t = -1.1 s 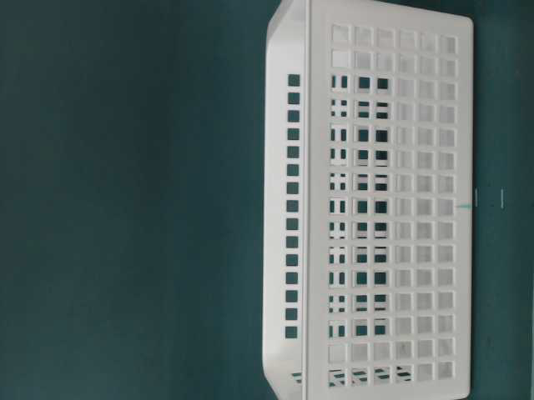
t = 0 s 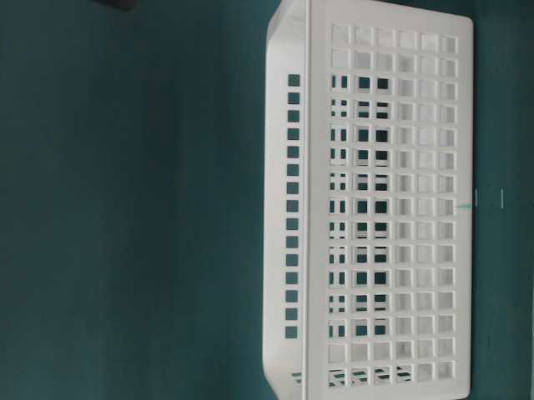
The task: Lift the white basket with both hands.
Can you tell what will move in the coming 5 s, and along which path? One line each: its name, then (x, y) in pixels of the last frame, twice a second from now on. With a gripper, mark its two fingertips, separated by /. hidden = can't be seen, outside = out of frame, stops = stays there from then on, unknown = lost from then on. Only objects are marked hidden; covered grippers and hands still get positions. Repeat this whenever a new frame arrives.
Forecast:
left gripper: outside outside outside outside outside (217, 364)/(215, 367) (282, 356)/(280, 358) (338, 347)/(337, 350) (350, 350)/(342, 350) (357, 361)/(337, 356) (361, 372)/(331, 368)
right gripper: outside outside outside (241, 4)/(239, 6) (249, 21)/(248, 25) (253, 45)/(251, 48) (302, 52)/(300, 54) (362, 57)/(360, 59) (366, 59)/(361, 62) (368, 50)/(352, 57) (371, 35)/(345, 47)

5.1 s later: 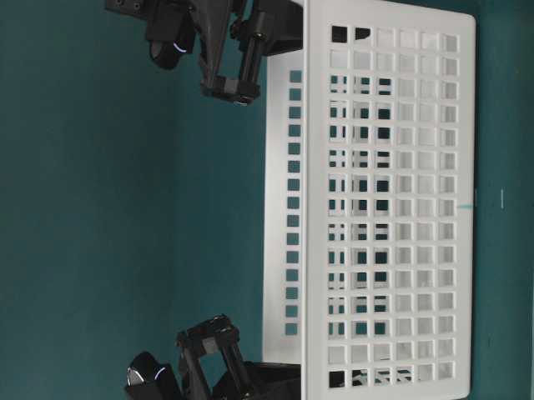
white plastic basket: (369, 202) (345, 201) (335, 200) (361, 199) (391, 200) (406, 201) (413, 201) (420, 201) stops
left gripper: (362, 374)/(330, 370) (338, 376)/(305, 371) (326, 378)/(291, 373) (343, 392)/(307, 386) outside outside outside outside outside (416, 397)/(405, 392) outside
right gripper: (371, 33)/(344, 45) (346, 31)/(316, 44) (333, 26)/(303, 40) (355, 9)/(319, 25) outside outside outside outside outside (424, 7)/(413, 12) outside

